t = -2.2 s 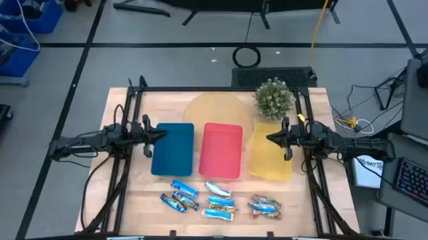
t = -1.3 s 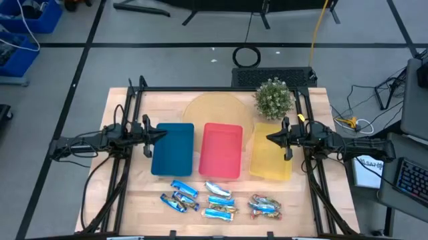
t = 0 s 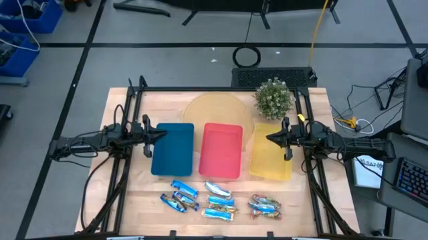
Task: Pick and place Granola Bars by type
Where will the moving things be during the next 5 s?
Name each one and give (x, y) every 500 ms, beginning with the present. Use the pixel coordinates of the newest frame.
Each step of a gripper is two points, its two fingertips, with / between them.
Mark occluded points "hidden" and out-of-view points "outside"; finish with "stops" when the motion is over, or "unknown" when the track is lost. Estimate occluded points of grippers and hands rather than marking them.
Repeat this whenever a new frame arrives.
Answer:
robot's left gripper: (167, 131)/(168, 133) (167, 131)/(168, 133) (167, 131)/(168, 133) (170, 141)/(170, 142) (174, 156)/(172, 164) (167, 193)/(163, 204) (174, 195)/(169, 207) (204, 196)/(199, 209) (219, 194)/(214, 206) (214, 195)/(209, 208) (214, 195)/(209, 208)

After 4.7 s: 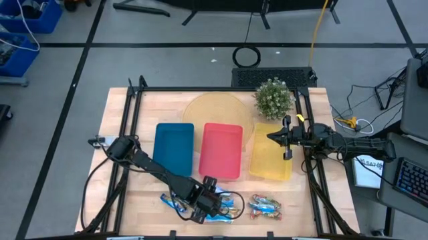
light blue granola bar: (221, 201) (221, 201) (221, 201) (220, 202) (223, 197) (221, 169) (219, 157) stops
robot's left gripper: (214, 195)/(209, 208) (212, 197)/(207, 209) (213, 196)/(210, 205) (212, 199)/(212, 199) (214, 194)/(214, 194) (212, 153)/(212, 153) (210, 152)/(210, 154) (195, 157)/(192, 169) (169, 186)/(168, 198) (167, 192)/(165, 208) (170, 191)/(168, 202)

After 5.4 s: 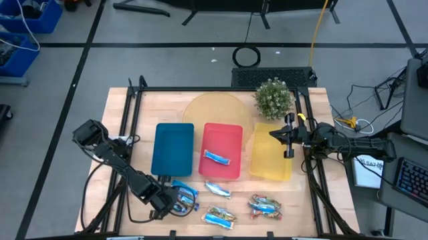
dark blue granola bar: (175, 204) (178, 177) (177, 160) stops
robot's left gripper: (168, 198)/(167, 203) (169, 188)/(169, 190) (166, 156)/(166, 157) (170, 157)/(171, 164) (176, 162)/(175, 165) (176, 156)/(176, 157) (177, 156)/(176, 156) (175, 163)/(175, 165) stops
robot's right gripper: (268, 133)/(268, 133) (269, 133)/(269, 133) (268, 134)/(268, 134) (265, 136)/(265, 136) (264, 136)/(264, 136) (264, 134)/(264, 134) (257, 149)/(257, 149) (254, 213)/(254, 213) (262, 225)/(263, 219) (272, 229)/(274, 220) (275, 219)/(276, 211)

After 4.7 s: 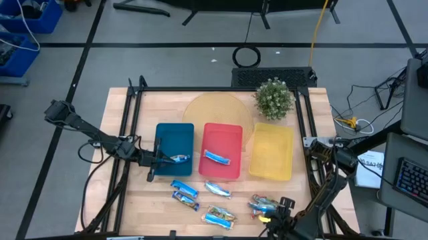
red and brown granola bar: (266, 214) (268, 216) (267, 219) (267, 191) (268, 164) (267, 159) stops
robot's left gripper: (175, 162)/(175, 164) (175, 162)/(175, 164) (175, 162)/(175, 165) (176, 159)/(176, 161) (176, 158)/(176, 161) (176, 158)/(176, 161) (176, 158)/(176, 160) (176, 157)/(176, 159) (176, 153)/(176, 156) (199, 174)/(198, 176) (211, 210)/(209, 221)
robot's right gripper: (275, 223)/(277, 215) (274, 220)/(275, 213) (274, 221)/(274, 219) (276, 160)/(277, 159) (271, 160)/(271, 159) (271, 161)/(272, 156) (270, 160)/(270, 157) (267, 146)/(267, 146) stops

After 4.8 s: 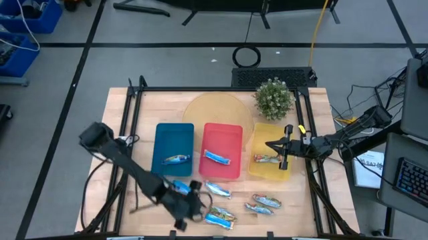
silver and blue granola bar: (218, 189) (218, 189) (218, 189) (218, 189) (218, 189) (219, 190) (218, 183) (220, 160) (220, 147) stops
robot's left gripper: (206, 207)/(204, 213) (213, 215)/(210, 229) (211, 214)/(209, 225) (219, 195)/(217, 207) (221, 189)/(217, 200) (220, 190)/(218, 197) (218, 195)/(217, 197) (222, 149)/(222, 150) (221, 147)/(221, 151) (208, 141)/(208, 153) (176, 166)/(176, 168)

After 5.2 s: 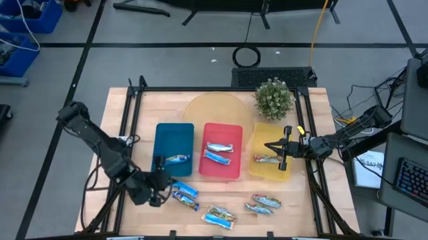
dark blue granola bar: (186, 201) (186, 201) (186, 201) (186, 201) (186, 197) (180, 179) (171, 156) (175, 151) stops
robot's left gripper: (179, 180)/(179, 181) (186, 181)/(186, 182) (186, 194)/(184, 200) (184, 196)/(182, 206) (183, 202)/(182, 205) (175, 161)/(175, 163) (169, 159)/(169, 161) (179, 151)/(180, 160) (183, 168)/(183, 168) (182, 165)/(182, 165) (182, 169)/(181, 171)
robot's right gripper: (264, 144)/(264, 144) (264, 144)/(264, 144) (264, 144)/(264, 144) (264, 145)/(264, 145) (264, 145)/(264, 145) (264, 145)/(264, 145) (264, 146)/(264, 146) (264, 146)/(264, 146) (259, 156)/(259, 156) (268, 183)/(268, 183) (274, 204)/(275, 195)

